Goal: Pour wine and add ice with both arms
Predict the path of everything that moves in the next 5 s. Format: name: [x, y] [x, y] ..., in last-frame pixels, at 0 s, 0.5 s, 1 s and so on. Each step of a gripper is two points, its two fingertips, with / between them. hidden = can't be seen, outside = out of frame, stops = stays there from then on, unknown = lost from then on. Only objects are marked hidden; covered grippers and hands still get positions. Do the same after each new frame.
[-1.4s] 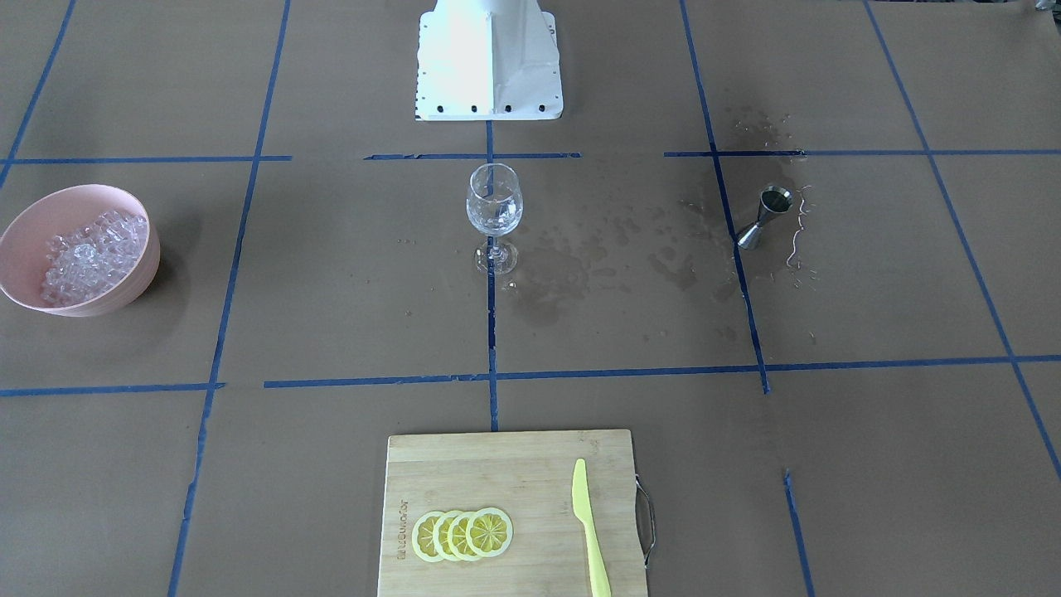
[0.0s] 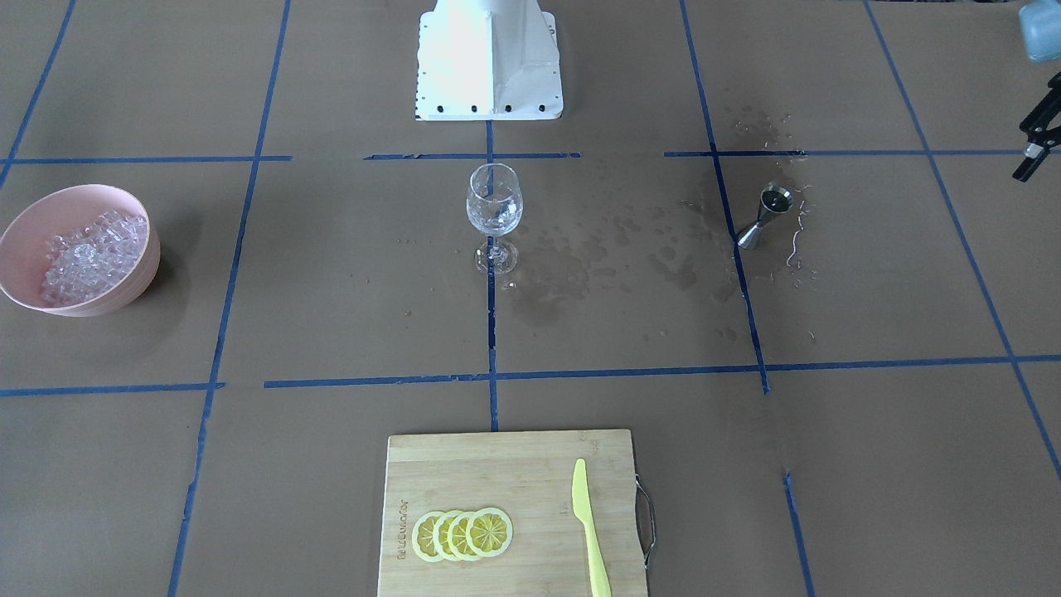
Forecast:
robot's left gripper: outside/[1024, 180] [956, 226]/[889, 199] [874, 226]/[812, 206] [836, 218]/[777, 205] [824, 214]/[767, 205] [816, 214]/[760, 205] [804, 218]/[751, 211] [787, 228]/[746, 222] [779, 233]/[746, 228] [774, 233]/[747, 229] [769, 230]/[743, 227]

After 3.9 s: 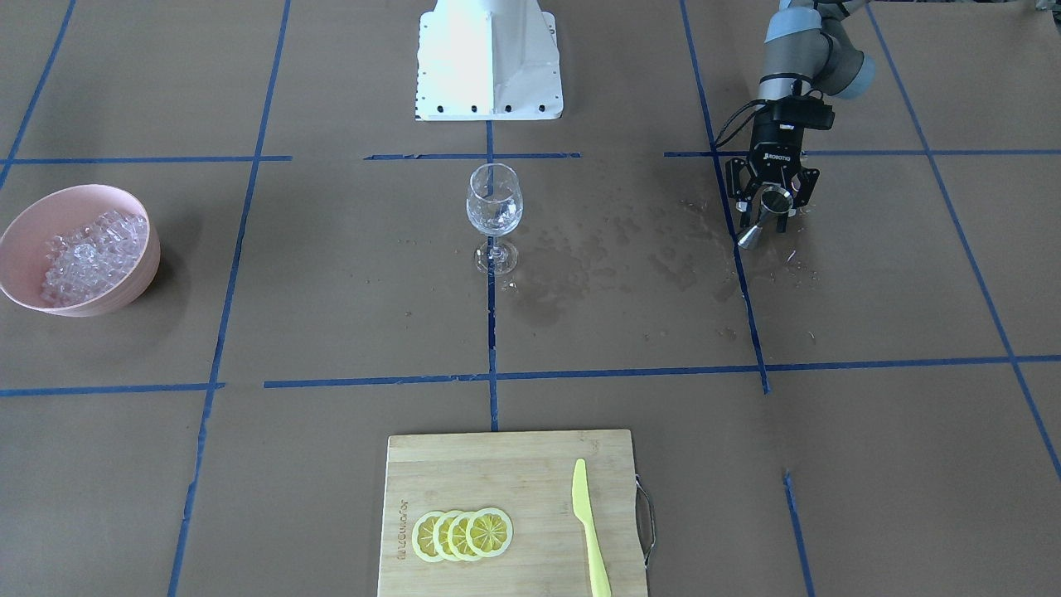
steel jigger: [764, 217] [764, 217] [764, 217] [764, 217] [764, 217] [764, 217] [766, 215] [768, 212] [765, 200] [757, 177] [704, 146]
robot's left gripper: [780, 232]/[746, 228] [775, 233]/[747, 229] [770, 231]/[743, 227] [769, 230]/[743, 226] [774, 230]/[747, 226] [775, 230]/[749, 227] [767, 230]/[754, 228] [768, 229]/[756, 227] [769, 219]/[757, 217] [764, 196]/[751, 192] [702, 161]/[690, 155]

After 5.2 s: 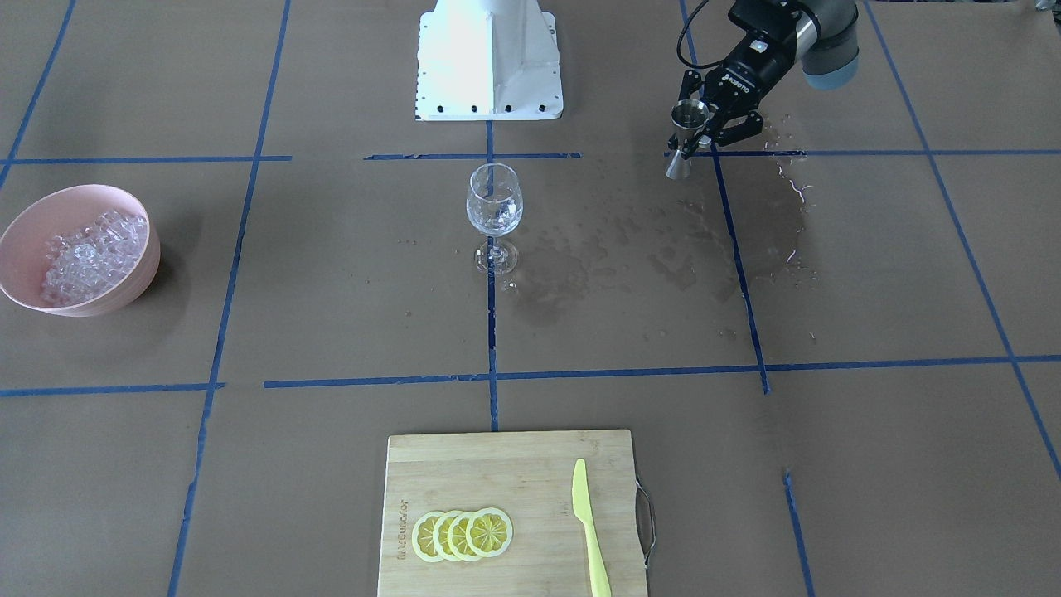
steel jigger: [685, 136] [649, 143] [613, 150] [578, 155] [545, 161] stops
robot's left gripper: [683, 157]/[672, 149] [645, 167]/[636, 157] [605, 172]/[596, 161] [565, 180]/[557, 170] [548, 185]/[540, 175] [542, 184]/[534, 173] [539, 187]/[531, 177] [543, 189]/[535, 180] [547, 187]/[539, 178] stops

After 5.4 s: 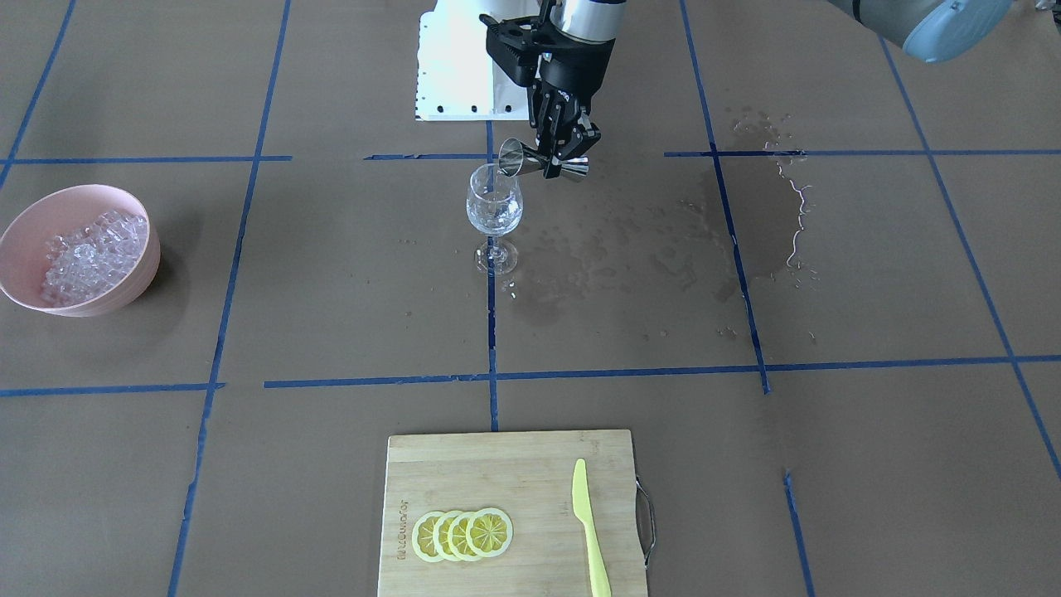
steel jigger: [540, 161] [540, 154] [541, 149] [542, 149] [543, 150] [544, 151] [543, 150] [543, 149] [572, 147] [600, 145] [656, 149]
robot's left gripper: [551, 179]/[544, 170] [550, 171]/[543, 163] [553, 164]/[546, 156] [557, 162]/[550, 154] [550, 161]/[543, 153] [555, 167]/[547, 160] [556, 164]/[549, 156] [556, 163]/[549, 156] [558, 158]/[551, 151] [589, 153]/[580, 146] [666, 172]/[655, 165]

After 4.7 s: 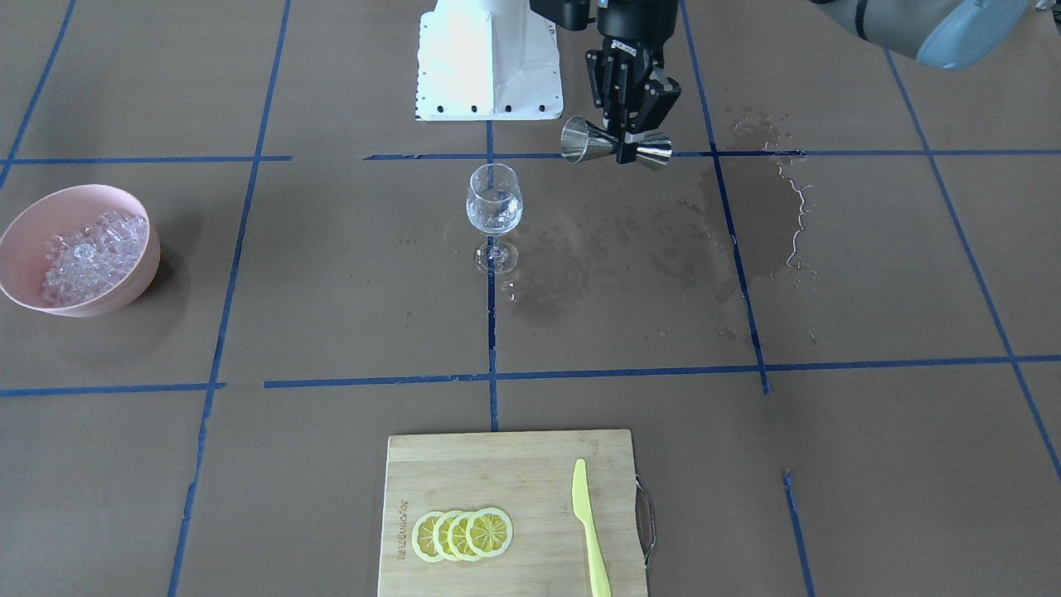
steel jigger: [613, 144] [694, 154] [775, 163] [819, 178] [827, 199] [819, 212] [797, 218] [781, 222] [776, 222] stops
robot's left gripper: [626, 164]/[617, 157] [687, 171]/[676, 164] [761, 170]/[747, 163] [856, 209]/[840, 203] [839, 221]/[824, 217] [804, 235]/[791, 233] [786, 241]/[774, 238] [779, 238]/[767, 236] [775, 237]/[763, 235] stops

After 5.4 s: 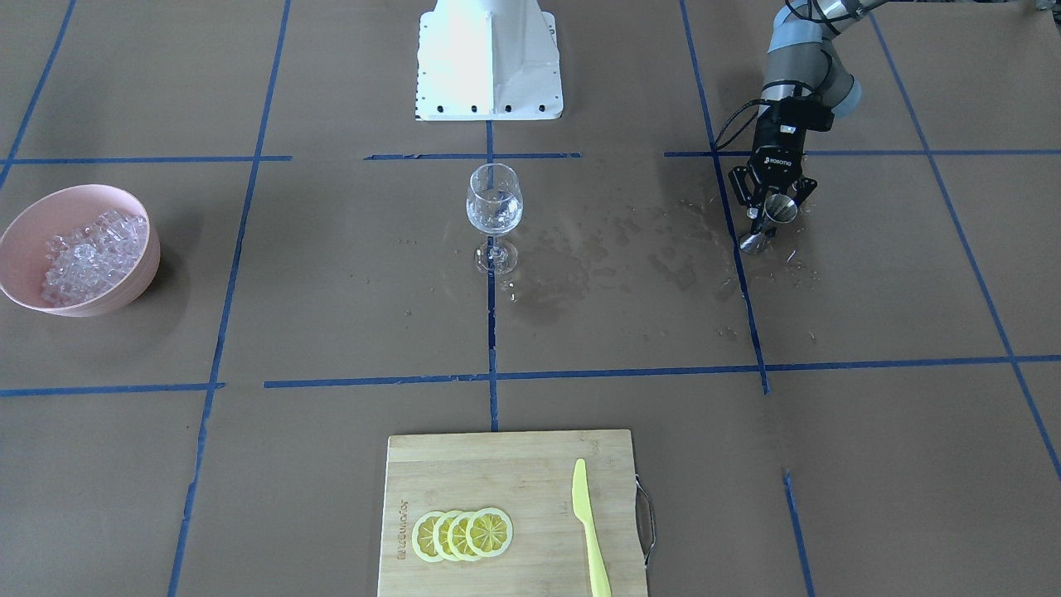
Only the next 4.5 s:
robot's left gripper: [769, 237]/[756, 235] [769, 237]/[755, 234] [768, 236]/[753, 233] [769, 236]/[752, 232] [774, 235]/[750, 231] [796, 227]/[741, 218] [806, 219]/[751, 210] [817, 202]/[758, 190] [828, 198]/[764, 183] [891, 235]/[814, 225]

